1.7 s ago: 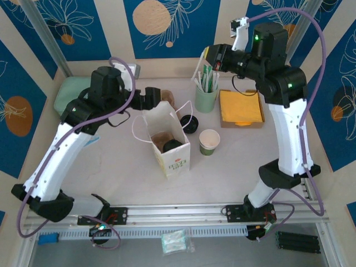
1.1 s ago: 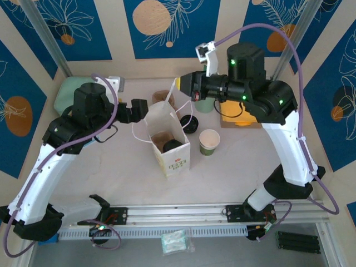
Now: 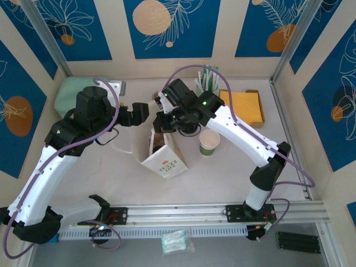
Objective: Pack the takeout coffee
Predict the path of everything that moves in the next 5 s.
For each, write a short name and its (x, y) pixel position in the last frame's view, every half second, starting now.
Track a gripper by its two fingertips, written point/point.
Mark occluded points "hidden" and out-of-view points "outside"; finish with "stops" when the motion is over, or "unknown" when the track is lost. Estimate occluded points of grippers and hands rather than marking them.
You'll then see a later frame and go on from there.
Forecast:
yellow napkin: (240, 107) (240, 107) (240, 107) (240, 107) (240, 107) (240, 107) (240, 107) (240, 107) (240, 107) (239, 105) (232, 97)
white paper bag: (157, 144) (163, 141) (168, 139) stops
robot's left gripper: (124, 104)/(146, 106) (129, 103)/(151, 104) (134, 96)/(155, 97) (152, 91)/(173, 93) (165, 91)/(185, 95) (169, 89)/(190, 94) (169, 89)/(188, 94) (168, 89)/(188, 94) (167, 89)/(187, 93) (167, 88)/(186, 92) (157, 89)/(178, 93)
robot's right gripper: (156, 130)/(157, 129) (155, 120)/(162, 120) (170, 100)/(182, 100) (208, 94)/(218, 99) (231, 99)/(239, 107) (241, 111)/(246, 119) (240, 117)/(244, 125) (239, 118)/(243, 125) (239, 119)/(241, 123) (241, 116)/(241, 116) (240, 81)/(240, 81)

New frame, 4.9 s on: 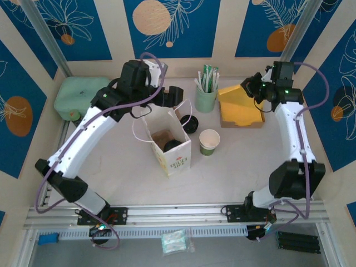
yellow napkin: (238, 97) (206, 98) (177, 100) (162, 105) (161, 110) (161, 111) (162, 117) (164, 128) (167, 135) stops
robot's left gripper: (160, 89)/(181, 93) (141, 90)/(163, 93) (118, 90)/(143, 90) (124, 104)/(146, 107) (134, 108)/(154, 111) (137, 112)/(157, 116) (136, 114)/(156, 117) (133, 113)/(155, 116) (121, 104)/(145, 106) (85, 112)/(109, 109) (95, 140)/(115, 138)
robot's right gripper: (242, 86)/(242, 86) (220, 77)/(220, 77) (184, 84)/(185, 84) (158, 86)/(158, 86) (153, 91)/(153, 91) (151, 94)/(151, 94) (152, 96)/(152, 96) (151, 98)/(158, 98) (162, 92)/(177, 90) (226, 103)/(245, 110) (234, 122)/(253, 126)

